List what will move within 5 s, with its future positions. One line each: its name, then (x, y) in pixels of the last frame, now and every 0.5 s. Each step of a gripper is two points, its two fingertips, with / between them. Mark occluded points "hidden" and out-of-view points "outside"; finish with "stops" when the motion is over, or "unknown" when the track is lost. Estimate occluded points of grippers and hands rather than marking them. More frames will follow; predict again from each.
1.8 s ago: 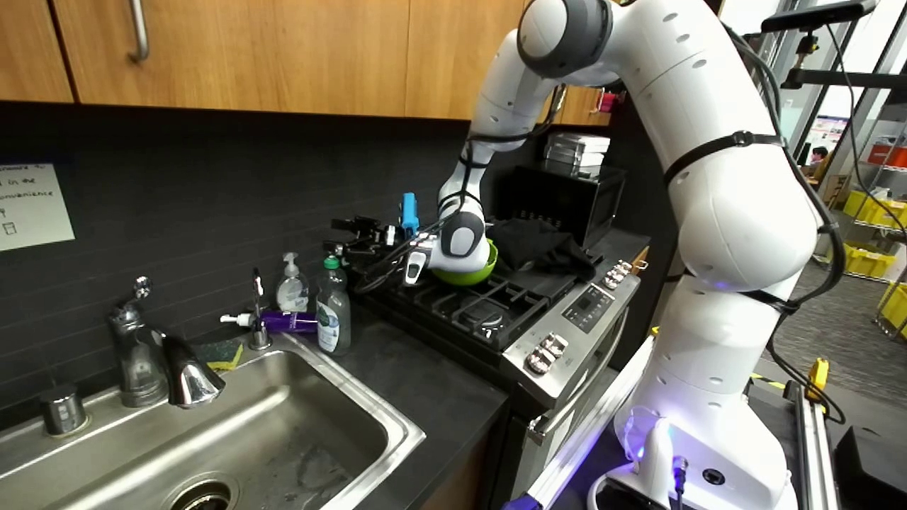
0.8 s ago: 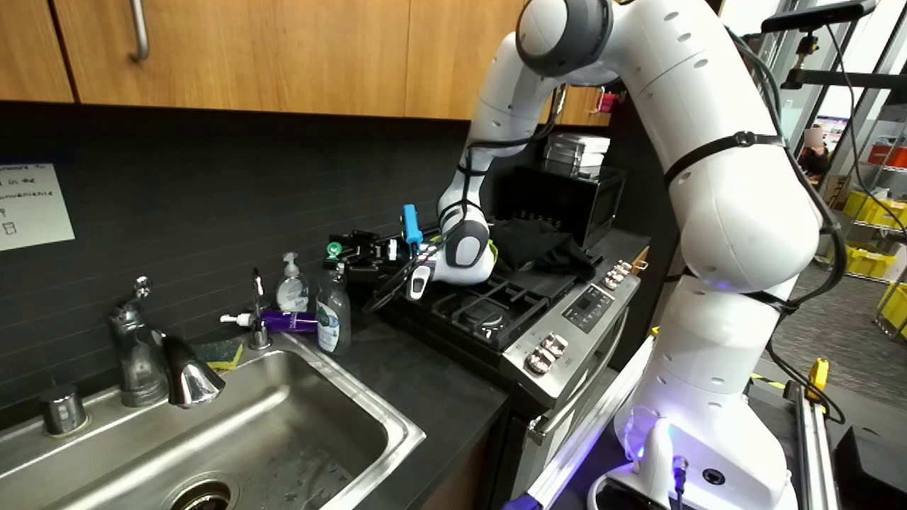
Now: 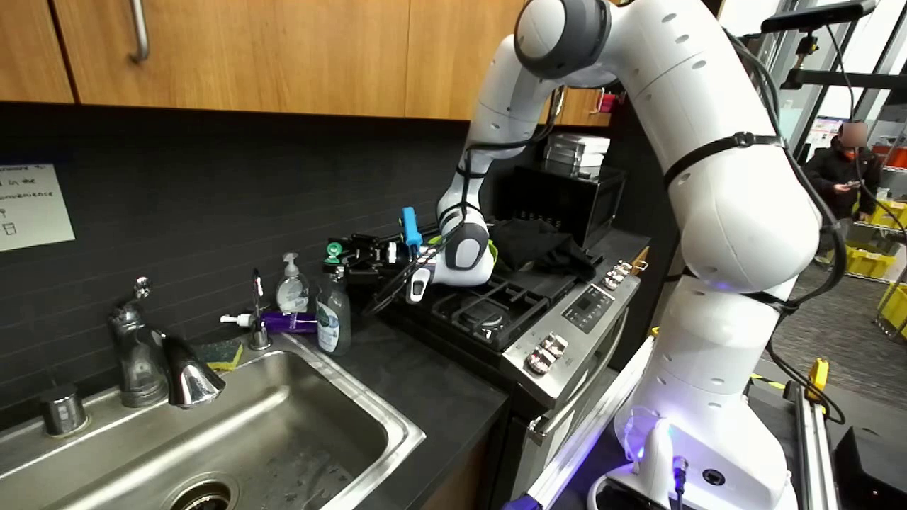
gripper: (324, 266)/(329, 243) (323, 269)/(327, 248) (321, 274)/(325, 253) (321, 279)/(325, 259) (320, 280)/(323, 261) (317, 284)/(321, 265) (313, 287)/(316, 269) (311, 285)/(314, 271) (313, 285)/(315, 271) (321, 290)/(322, 274) (327, 292)/(327, 276)

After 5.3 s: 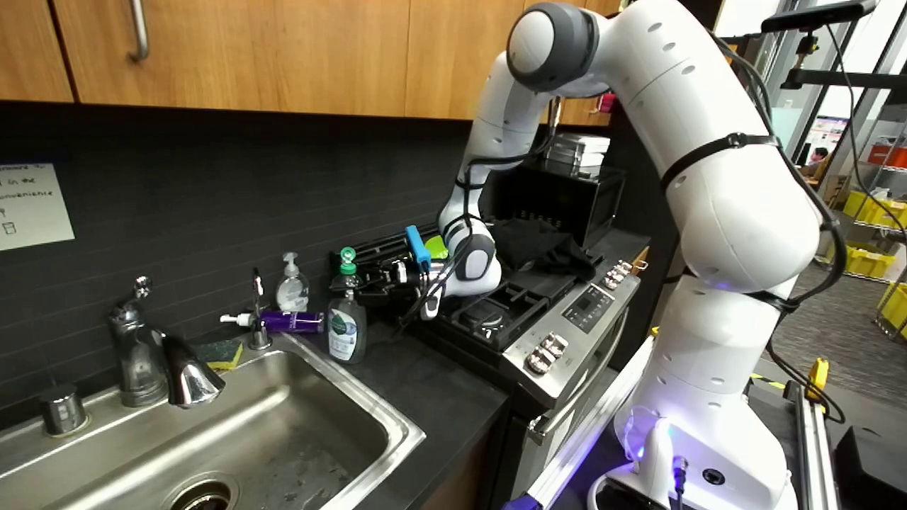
gripper: (333, 292)/(333, 275) (349, 277)/(349, 261) (353, 269)/(353, 252) (353, 274)/(350, 250) (340, 282)/(336, 257) (330, 300)/(325, 277) (323, 299)/(320, 283) (322, 299)/(319, 283) (327, 304)/(323, 286) (342, 301)/(338, 281) (349, 296)/(345, 276)

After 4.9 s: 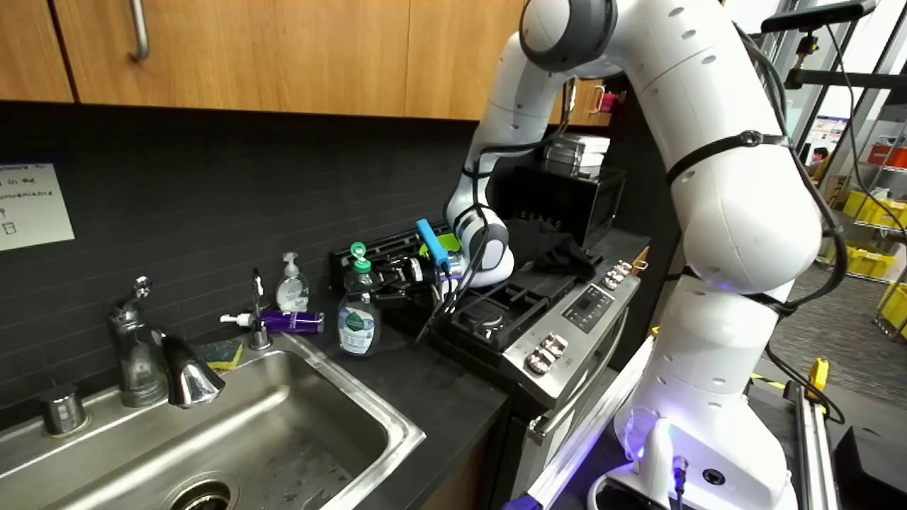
clear dish soap bottle with green cap: (359, 312) (375, 305) (391, 292) (405, 281) (418, 271) (425, 261) (433, 252) (439, 241) (445, 229) (451, 221) (456, 216)
gripper: (348, 296)/(344, 277) (366, 292)/(362, 271) (381, 281)/(377, 260) (389, 273)/(385, 251) (413, 257)/(408, 236) (422, 243)/(418, 223) (426, 235)/(423, 216) (433, 223)/(431, 205) (435, 210)/(434, 192) (448, 199)/(448, 183) (452, 191)/(453, 177)

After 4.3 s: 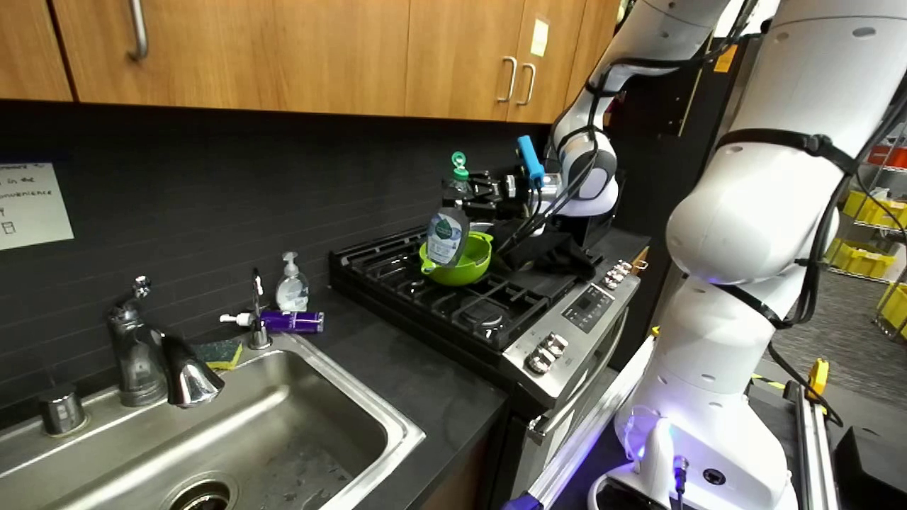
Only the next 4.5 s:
clear dish soap bottle with green cap: (449, 222) (454, 218) (459, 213) (455, 221) (451, 240) (443, 247) stops
gripper: (443, 202)/(442, 185) (452, 194)/(453, 179) (452, 188)/(453, 173) (451, 178)/(452, 164) (449, 167)/(451, 154) (449, 165)/(450, 151) (434, 169)/(435, 155) (431, 184)/(430, 162) stops

